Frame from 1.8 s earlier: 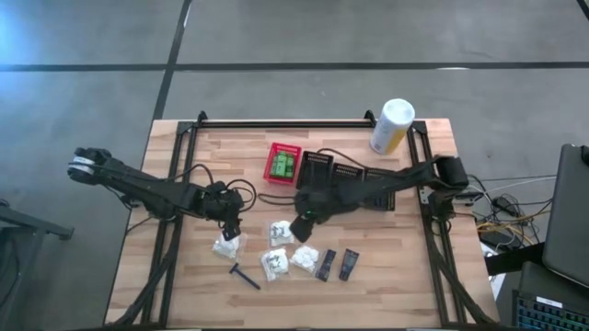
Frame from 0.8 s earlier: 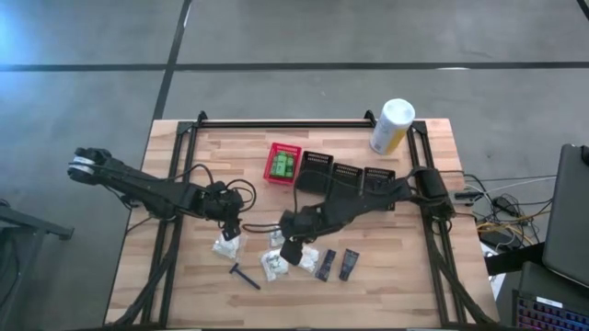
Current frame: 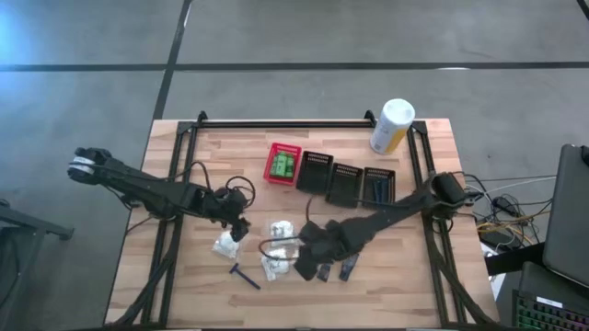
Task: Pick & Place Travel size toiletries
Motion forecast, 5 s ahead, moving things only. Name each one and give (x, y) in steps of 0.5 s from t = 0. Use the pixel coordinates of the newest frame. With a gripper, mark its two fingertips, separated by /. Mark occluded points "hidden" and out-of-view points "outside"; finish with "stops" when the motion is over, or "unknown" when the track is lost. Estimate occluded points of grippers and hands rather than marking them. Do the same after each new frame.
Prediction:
blue disposable razor: (245, 276) (245, 276) (245, 276) hidden hidden hidden hidden hidden (291, 219) (300, 213) (312, 205)
robot's left gripper: (244, 213)/(251, 224) (246, 247)/(245, 261) (241, 257)/(239, 272) (245, 258)/(242, 274) (249, 273)/(243, 287) (247, 269)/(241, 283) (244, 270)/(241, 276) (238, 269)/(238, 271) (277, 232)/(277, 234) (305, 200)/(305, 202) (320, 197)/(320, 199)
robot's right gripper: (305, 258)/(313, 248) (332, 257)/(342, 249) (336, 244)/(345, 238) (352, 219)/(356, 215) (365, 208)/(368, 204) (367, 206)/(373, 200) (367, 206)/(373, 201) (363, 208)/(367, 204) (353, 210)/(356, 204) (342, 205)/(342, 196) (329, 197)/(332, 187)

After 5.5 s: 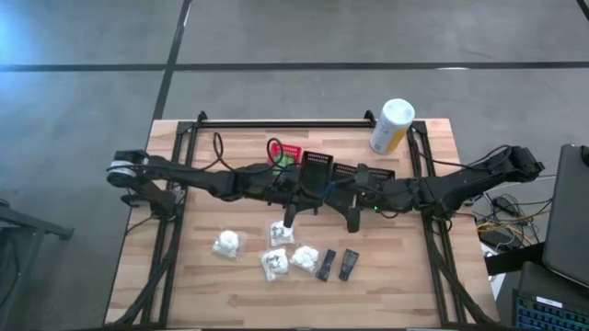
blue disposable razor: (323, 198) (324, 197) (325, 196) (336, 192) (371, 190) (379, 192) (379, 192) (379, 192) (378, 192) hidden hidden
robot's left gripper: (322, 200)/(322, 202) (326, 199)/(326, 202) (325, 200)/(325, 202) (325, 193)/(326, 201) (306, 196)/(310, 205) (299, 195)/(303, 205) (298, 191)/(302, 202) (258, 204)/(260, 216) (236, 218)/(236, 230) (241, 226)/(238, 238) (237, 232)/(234, 242)
robot's right gripper: (324, 200)/(328, 185) (324, 199)/(326, 189) (324, 193)/(325, 192) (329, 189)/(330, 188) (368, 178)/(370, 178) (375, 182)/(377, 182) (374, 186)/(381, 186) (363, 188)/(374, 185) (351, 203)/(363, 196) (348, 204)/(360, 197) (345, 203)/(356, 197)

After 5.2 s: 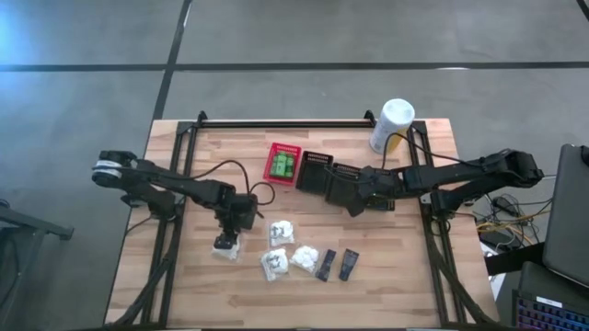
clear packet with white contents: (228, 245) (228, 248) (236, 246) (265, 204) (292, 169) (306, 166) (313, 165) stops
robot's left gripper: (240, 233)/(237, 243) (237, 240)/(235, 246) (243, 242)/(243, 242) (274, 192)/(274, 192) (284, 160)/(284, 160) (305, 160)/(305, 160) (307, 160)/(307, 160) (306, 158)/(307, 160) (303, 159)/(307, 166) (300, 158)/(305, 168) (291, 158)/(298, 169)
robot's right gripper: (345, 203)/(357, 197) (345, 203)/(357, 197) (342, 202)/(351, 197) (326, 198)/(332, 191) (318, 186)/(322, 174) (318, 175)/(325, 163) (319, 168)/(324, 160) (322, 164)/(322, 163) (325, 160)/(325, 160) (329, 155)/(329, 155) (320, 162)/(320, 162)

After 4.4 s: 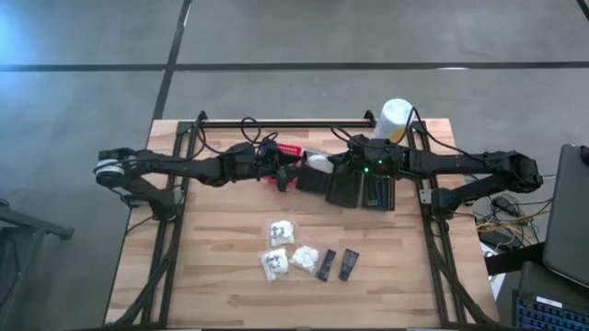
robot's left gripper: (301, 157)/(306, 167) (292, 160)/(299, 172) (289, 161)/(296, 173) (288, 163)/(296, 174) (288, 165)/(295, 176) (289, 171)/(295, 182) (288, 173)/(295, 184) (291, 189)/(296, 201) (278, 219)/(281, 233) (277, 223)/(280, 237) (264, 212)/(271, 223)
robot's right gripper: (328, 158)/(328, 158) (322, 161)/(322, 161) (320, 154)/(320, 154) (322, 154)/(322, 154) (325, 157)/(329, 154) (324, 157)/(333, 150) (326, 161)/(336, 152) (323, 179)/(333, 166) (337, 222)/(343, 206) (347, 244)/(347, 227) (343, 239)/(346, 224)

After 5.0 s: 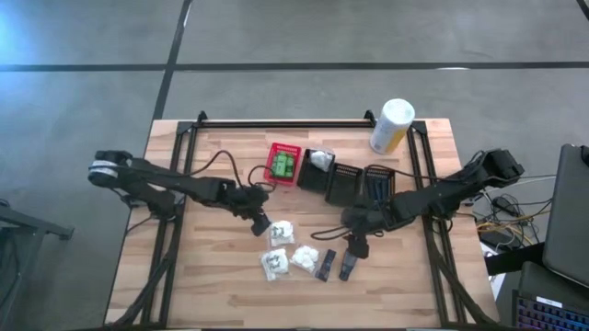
printed white toiletry packet: (281, 233) (281, 233) (281, 233) (281, 233) (282, 236) (280, 212) (293, 205) stops
robot's left gripper: (264, 212)/(271, 223) (260, 223)/(269, 228) (265, 224)/(275, 228) (267, 230)/(273, 233) (269, 235)/(269, 236) (279, 215)/(279, 215) (286, 204)/(286, 204) stops
robot's right gripper: (343, 239)/(346, 224) (341, 236)/(344, 222) (340, 233)/(344, 217) (340, 233)/(344, 218) (339, 229)/(343, 217) (323, 216)/(325, 205) (314, 208)/(314, 189) (302, 207)/(301, 187) (295, 209)/(294, 192) (295, 205)/(295, 195) (297, 201)/(297, 201)

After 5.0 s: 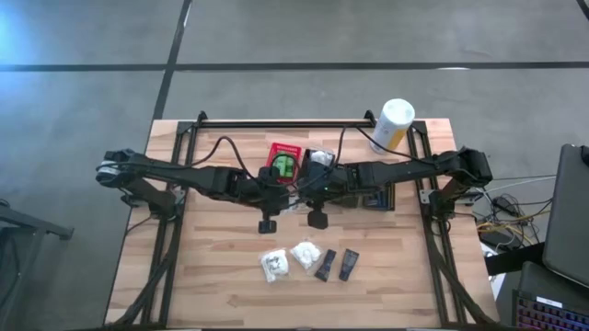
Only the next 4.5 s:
printed white toiletry packet: (294, 201) (304, 192) (315, 166) (315, 161) (315, 160) (315, 162) stops
robot's left gripper: (288, 203)/(288, 207) (273, 190)/(275, 202) (265, 177)/(269, 188) stops
robot's right gripper: (297, 201)/(297, 201) (305, 191)/(305, 191) (319, 158)/(319, 158) (313, 153)/(314, 153) (316, 154)/(317, 154) (318, 157)/(321, 157) (315, 160)/(322, 157) (324, 165)/(332, 159) (316, 154)/(323, 146) (312, 156)/(317, 148)

